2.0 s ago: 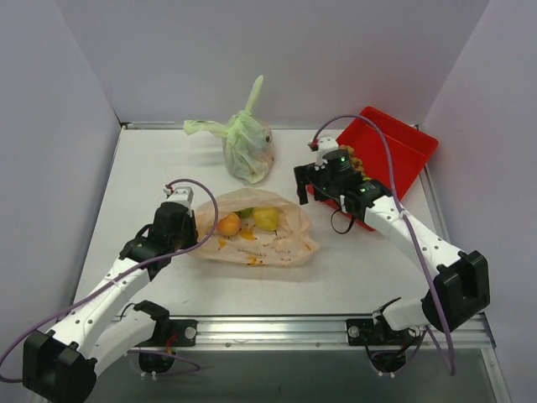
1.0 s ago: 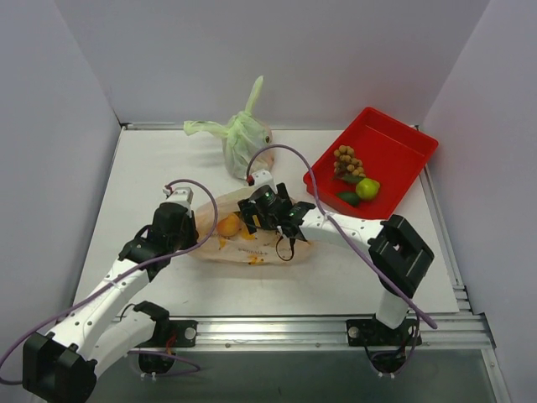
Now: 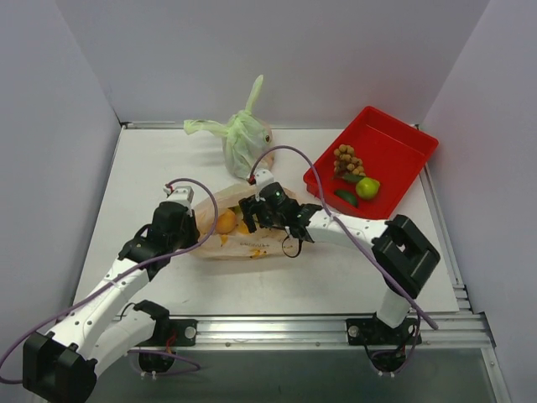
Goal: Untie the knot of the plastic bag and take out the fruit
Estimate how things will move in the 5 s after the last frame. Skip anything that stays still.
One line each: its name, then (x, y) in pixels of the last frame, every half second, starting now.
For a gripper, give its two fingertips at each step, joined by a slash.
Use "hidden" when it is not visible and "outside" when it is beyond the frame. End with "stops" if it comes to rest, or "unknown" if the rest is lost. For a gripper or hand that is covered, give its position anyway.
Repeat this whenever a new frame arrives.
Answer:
pale orange plastic bag: (249, 222) (253, 223) (254, 223) (254, 223) (247, 227) (247, 234) (248, 233) (245, 227) (248, 222) (250, 221) (253, 223)
yellow pear: (261, 215) (321, 172) (382, 159) (403, 150) (394, 139) (380, 136) (375, 139) stops
orange peach: (225, 222) (225, 222) (225, 222) (225, 222) (224, 224) (225, 226) (228, 226) (230, 223) (231, 222) (250, 208) (298, 173)
robot's right gripper: (246, 220)/(265, 209) (293, 176)/(315, 169) (367, 158)/(393, 168) (298, 168)/(326, 166) (230, 251)/(238, 244) (229, 265)/(240, 252) (224, 234)/(247, 224) (216, 230)/(239, 222) (214, 224)/(231, 219) (226, 229)/(243, 223) (268, 189)/(286, 183)

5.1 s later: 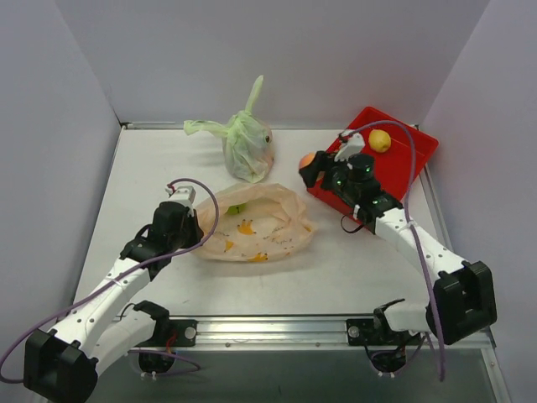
pale orange plastic bag: (254, 223) (254, 223) (253, 223) (267, 230) (263, 235) (263, 235) (261, 234) (258, 232) (254, 229) (253, 228) (234, 223)
orange peach: (310, 164) (377, 169) (368, 165) (371, 154) (369, 154) (369, 154) (369, 154) (369, 154) (369, 154) (369, 154) hidden
green apple: (236, 205) (236, 205) (234, 205) (276, 229) (283, 235) (280, 234) (274, 220) (269, 206) hidden (382, 175) hidden
robot's left gripper: (202, 232)/(202, 232) (201, 232)/(201, 232) (199, 224)/(199, 224) (213, 226)/(213, 226) (210, 243)/(210, 243) (210, 242)/(210, 242) (207, 241)/(207, 241) (199, 236)/(199, 236) (199, 234)/(199, 234) (199, 233)/(199, 233) (178, 231)/(178, 231)
robot's right gripper: (302, 171)/(322, 170) (369, 160)/(391, 175) (352, 165)/(379, 179) (289, 197)/(315, 190) (262, 237)/(285, 222) (268, 240)/(291, 224) (264, 237)/(280, 223) (303, 184)/(325, 176) (375, 164)/(397, 169) (368, 160)/(398, 170) (361, 166)/(395, 174)

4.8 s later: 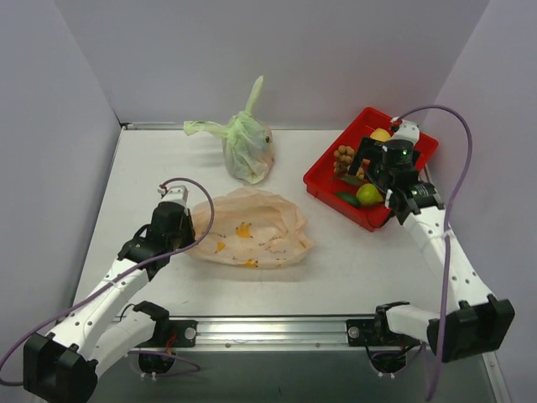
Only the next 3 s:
pale orange plastic bag: (249, 228) (208, 214) (181, 210) (177, 211) stops
robot's left gripper: (193, 231)/(193, 231) (145, 227)/(145, 227) (121, 241)/(145, 226) (83, 236)/(116, 218) (61, 253)/(97, 239) (58, 253)/(92, 236) (61, 252)/(94, 235)
robot's right gripper: (355, 161)/(387, 170) (381, 188)/(415, 199) (407, 218)/(443, 230) (423, 229)/(464, 239) (426, 236)/(469, 244) (425, 236)/(469, 245) (420, 235)/(463, 242)

